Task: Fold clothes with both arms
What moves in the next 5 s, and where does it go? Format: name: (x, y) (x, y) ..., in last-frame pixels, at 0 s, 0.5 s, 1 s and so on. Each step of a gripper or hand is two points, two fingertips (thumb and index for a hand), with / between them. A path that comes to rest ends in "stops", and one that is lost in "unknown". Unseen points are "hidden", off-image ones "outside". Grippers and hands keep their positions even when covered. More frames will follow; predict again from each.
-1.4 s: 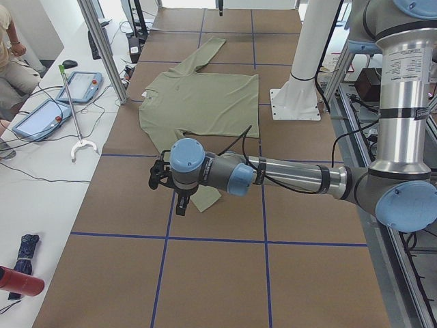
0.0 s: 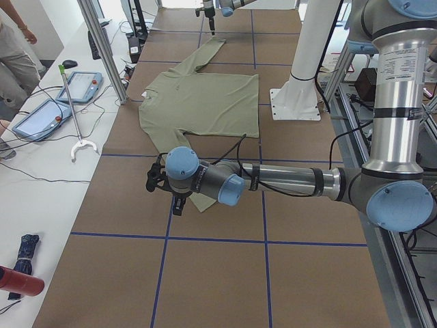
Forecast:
hand on the right: (29, 40)/(33, 44) outside outside outside outside outside (15, 25)/(18, 32) outside outside outside outside
robot's right gripper: (214, 36)/(214, 32) (214, 38)/(215, 34) (215, 39)/(216, 35) (215, 39)/(216, 36) (215, 39)/(216, 38) (213, 38)/(213, 38) (209, 36)/(209, 36) (199, 52)/(199, 52) (184, 83)/(185, 83) (187, 105)/(187, 105) (185, 113)/(188, 110)

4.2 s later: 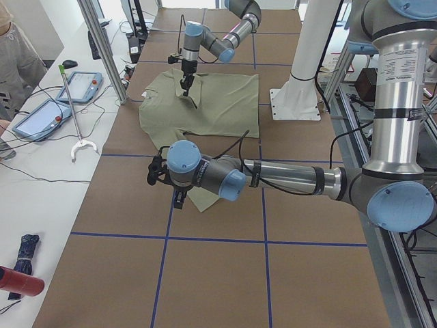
robot's left gripper: (180, 202)/(186, 179) (181, 202)/(187, 179) (186, 199)/(193, 178) (186, 209)/(190, 190) (191, 217)/(194, 200) (196, 215)/(198, 201) (197, 213)/(200, 201) (199, 213)/(201, 201) (200, 213)/(203, 202) (201, 212)/(203, 203) (203, 208)/(203, 207)
robot's right gripper: (185, 96)/(185, 95) (187, 110)/(187, 109) (184, 112)/(189, 108) (181, 88)/(189, 84) (182, 64)/(190, 61) (185, 58)/(191, 55) (186, 57)/(192, 54) (186, 56)/(192, 53) (186, 56)/(192, 53) (187, 55)/(193, 52) (189, 53)/(195, 51)

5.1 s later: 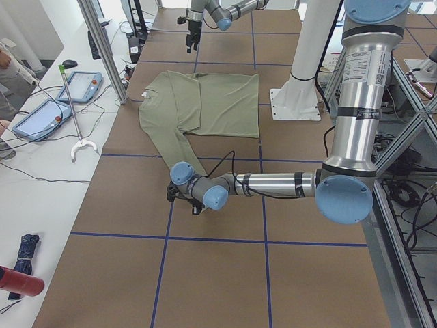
olive green long-sleeve shirt: (194, 114) (194, 114) (194, 114) (194, 114) (194, 114) (194, 114) (194, 113) (195, 111) (197, 108) (198, 105) (199, 104)
hand on the left: (10, 59)/(8, 66) (13, 57)/(13, 64) (17, 55)/(18, 62) (17, 56)/(19, 63) (13, 60)/(15, 67) (13, 61)/(16, 68) (15, 60)/(18, 66) (15, 59)/(19, 66) stops
robot's left gripper: (203, 207)/(203, 207) (204, 211)/(205, 207) (204, 212)/(205, 204) (203, 213)/(205, 204) (203, 214)/(205, 203) (203, 213)/(205, 203) (204, 206)/(204, 205) (201, 179)/(201, 178) (201, 126)/(201, 125) (205, 78)/(205, 78) (198, 62)/(198, 61)
robot's right gripper: (189, 53)/(195, 51) (189, 53)/(195, 50) (189, 53)/(195, 50) (190, 52)/(195, 50) (190, 53)/(195, 50) (190, 52)/(196, 50) (191, 51)/(196, 49) (192, 46)/(198, 44) (196, 27)/(201, 25) (201, 21)/(206, 19) (201, 21)/(207, 19)

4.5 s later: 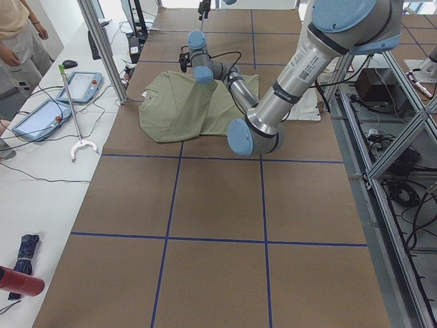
hand on the left: (16, 57)/(20, 64) (18, 57)/(21, 64) (19, 56)/(22, 63) (18, 54)/(21, 61) (12, 54)/(15, 60) (5, 57)/(8, 63) outside outside outside outside (46, 31)/(48, 37)
hand on the right: (40, 36)/(44, 40) (39, 35)/(43, 39) (37, 34)/(41, 39) (37, 36)/(41, 40) (40, 38)/(44, 42) (44, 36)/(48, 42) outside outside outside outside (57, 16)/(61, 21)
robot's left gripper: (205, 78)/(205, 77) (198, 62)/(198, 62) (204, 64)/(204, 63) (210, 71)/(208, 60) (216, 83)/(214, 69) (217, 90)/(215, 76) (217, 92)/(216, 78) (217, 94)/(216, 80) stops
robot's right gripper: (201, 21)/(206, 19) (201, 21)/(207, 19) (202, 21)/(207, 19) (203, 24)/(208, 22) (211, 42)/(216, 39) (229, 57)/(234, 54) (248, 69)/(255, 65) (252, 75)/(258, 70) (253, 77)/(259, 73) (254, 79)/(260, 74) (257, 77)/(259, 76)

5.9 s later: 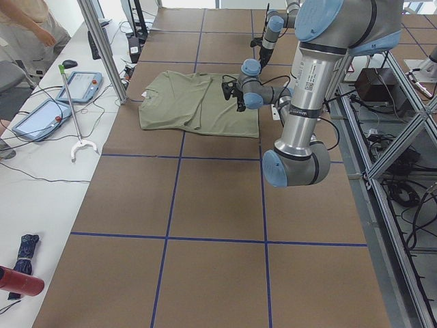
olive green long-sleeve shirt: (200, 103) (200, 103) (200, 103) (200, 103) (201, 101) (201, 100) (198, 100) (195, 101) (191, 102) (187, 102) (184, 103)
robot's left gripper: (237, 110)/(233, 97) (250, 132)/(246, 121) (256, 136)/(252, 126) (257, 139)/(253, 131) (257, 135)/(257, 134) (263, 121)/(262, 121) (268, 104)/(268, 103) (257, 95)/(256, 95) (219, 97)/(219, 97) (187, 109)/(187, 109) (170, 120)/(170, 120)
robot's right gripper: (258, 74)/(258, 74) (258, 74)/(258, 74) (257, 74)/(257, 74) (257, 73)/(257, 73) (257, 73)/(257, 73) (255, 70)/(256, 70) (259, 60)/(259, 60) (248, 54)/(248, 54) (220, 55)/(220, 55) (193, 57)/(193, 57) (177, 63)/(178, 63)

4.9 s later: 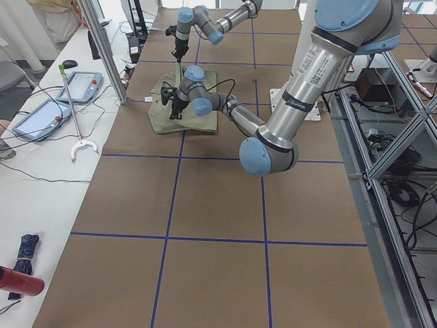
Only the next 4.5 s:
robot's left gripper: (172, 119)/(172, 119) (166, 121)/(166, 121) (163, 124)/(163, 123) (161, 124)/(160, 118) (162, 115)/(162, 108) (164, 113)/(164, 106) (162, 113)/(161, 106) stops
robot's right gripper: (179, 62)/(179, 62) (174, 64)/(174, 64) (173, 66)/(174, 65) (168, 66)/(175, 63) (186, 65)/(194, 62) (204, 71)/(212, 68) (211, 75)/(218, 72) (214, 74)/(215, 74) (217, 69)/(217, 69) (213, 70)/(215, 69)

